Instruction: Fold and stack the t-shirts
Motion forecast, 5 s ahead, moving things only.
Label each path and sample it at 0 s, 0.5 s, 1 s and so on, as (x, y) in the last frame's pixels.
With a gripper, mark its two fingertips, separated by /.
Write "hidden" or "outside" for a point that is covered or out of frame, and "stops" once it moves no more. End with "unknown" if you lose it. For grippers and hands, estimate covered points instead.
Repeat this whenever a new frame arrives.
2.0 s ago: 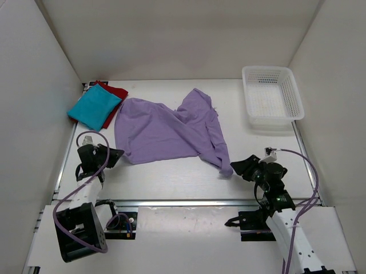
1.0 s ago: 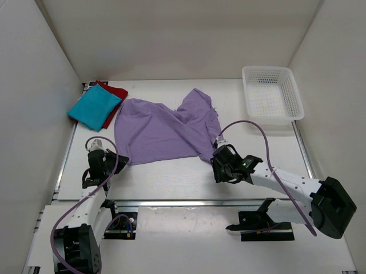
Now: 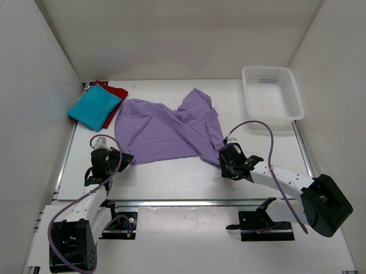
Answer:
purple t-shirt: (172, 130) (182, 125) (197, 116) (187, 125) (193, 91) (189, 81) (178, 112) (183, 122) (191, 119) (194, 122) (195, 85)
robot's left gripper: (132, 156)/(132, 156) (138, 118)/(138, 118) (94, 71)/(94, 71) (108, 82)/(108, 82) (109, 49)/(109, 49) (108, 83)/(108, 83) (121, 146)/(121, 146) (124, 138)/(124, 138) (91, 57)/(91, 57) (108, 72)/(108, 72) (106, 43)/(106, 43)
robot's right gripper: (223, 172)/(225, 172) (235, 131)/(237, 131) (250, 53)/(253, 52) (237, 57)/(239, 57) (257, 20)/(259, 20) (236, 71)/(238, 71) (236, 159)/(237, 159) (232, 157)/(234, 157) (291, 20)/(294, 21) (250, 30)/(252, 30) (254, 22)/(255, 22)

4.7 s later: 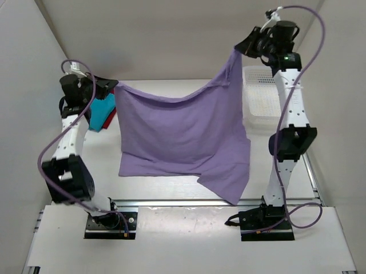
purple t-shirt: (189, 134) (199, 54) (183, 102) (183, 125) (187, 136) (188, 135) (189, 129) stops
robot's left gripper: (117, 81)/(117, 81) (88, 33)/(88, 33) (114, 116)/(114, 116) (115, 149)/(115, 149) (118, 150)/(118, 150) (117, 148)/(117, 148) (115, 146)/(115, 146) (114, 134)/(114, 134) (112, 137)/(114, 132) (110, 150)/(112, 146) (116, 156)/(117, 153)
robot's right gripper: (236, 46)/(237, 47) outside (235, 121)/(236, 122) (228, 169)/(230, 169) (239, 172)/(241, 172) (250, 154)/(251, 155) (244, 138)/(246, 139) (242, 130)/(243, 131) (239, 126)/(240, 127) (242, 124)/(245, 125) (243, 158)/(251, 163)

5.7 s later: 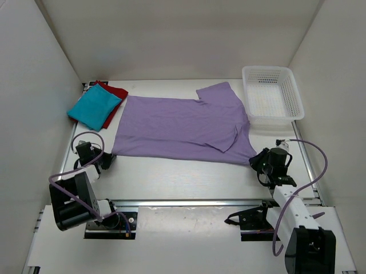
robot's left gripper: (114, 155)/(114, 155) (115, 161)/(115, 161) (155, 145)/(155, 145) (154, 151)/(154, 151) (146, 154)/(146, 154) (148, 154)/(148, 154) (150, 152)/(150, 152) (162, 150)/(162, 150) (154, 148)/(154, 148) (154, 148)/(154, 148) (150, 149)/(150, 149)
robot's right gripper: (251, 159)/(253, 161) (250, 161)/(258, 167) (228, 154)/(234, 156) (226, 150)/(231, 152) (227, 149)/(231, 151) (222, 130)/(223, 130) (210, 119)/(216, 121) (227, 142)/(228, 143) (224, 134)/(225, 134) (223, 128)/(224, 129) (195, 145)/(197, 145)

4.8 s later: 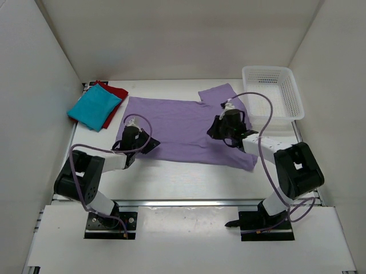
purple t-shirt: (188, 129) (183, 134) (179, 142) (179, 142) (180, 143) stops
robot's left gripper: (158, 142)/(158, 142) (144, 157)/(144, 157) (137, 137)/(138, 136) (124, 106)/(126, 104) (121, 110)/(124, 109) (120, 109)/(124, 107) (123, 110)/(125, 108) (124, 111)/(124, 111) (126, 106)/(126, 106) (129, 104)/(129, 104) (130, 104)/(130, 104)
robot's right gripper: (207, 132)/(208, 132) (186, 156)/(188, 156) (187, 158)/(189, 157) (185, 161)/(187, 161) (191, 168)/(192, 167) (193, 167)/(195, 166) (196, 158)/(198, 158) (207, 123)/(212, 123) (212, 95)/(219, 95) (215, 96)/(224, 97) (217, 95)/(226, 96)

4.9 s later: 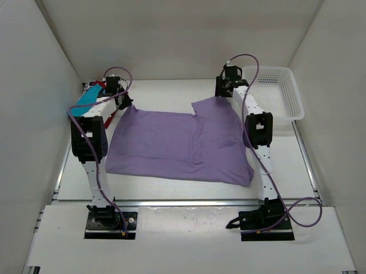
purple t-shirt: (181, 144) (181, 144) (181, 144) (181, 143) (180, 145) (179, 152) (179, 155) stops
robot's left gripper: (130, 104)/(130, 104) (131, 104)/(131, 104) (131, 108)/(131, 108) (126, 104)/(126, 104) (122, 110)/(122, 110) (113, 117)/(113, 117) (111, 124)/(111, 124) (109, 138)/(109, 137) (114, 133)/(115, 132) (155, 144)/(156, 144) (156, 150)/(156, 150)
robot's right gripper: (217, 95)/(226, 96) (219, 97)/(228, 98) (220, 97)/(222, 97) (217, 93)/(219, 93) (225, 113)/(226, 113) (235, 131)/(236, 131) (239, 152)/(240, 153) (237, 169)/(239, 171) (232, 155)/(233, 155) (210, 141)/(216, 142) (210, 147)/(211, 147)

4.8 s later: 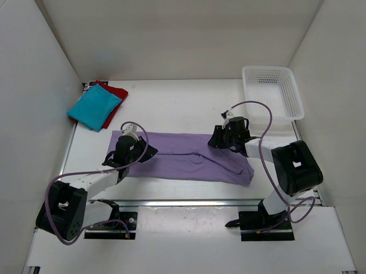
purple t-shirt: (179, 157) (179, 157) (179, 157) (179, 157) (179, 157) (171, 144) (164, 130) stops
robot's left gripper: (156, 150)/(156, 150) (156, 149)/(156, 149) (155, 146)/(155, 145) (154, 143)/(154, 143) (139, 147)/(139, 147) (158, 136)/(159, 136) (160, 150)/(161, 150) (156, 147)/(157, 146) (154, 147)/(155, 147) (159, 152)/(160, 151) (158, 152)/(160, 152)
robot's right gripper: (208, 143)/(213, 143) (206, 151)/(207, 150) (198, 168)/(201, 168) (216, 163)/(218, 163) (217, 160)/(218, 160) (205, 128)/(207, 129) (194, 105)/(196, 106) (186, 131)/(190, 131) (166, 149)/(171, 150) (204, 147)/(208, 148) (186, 147)/(191, 148)

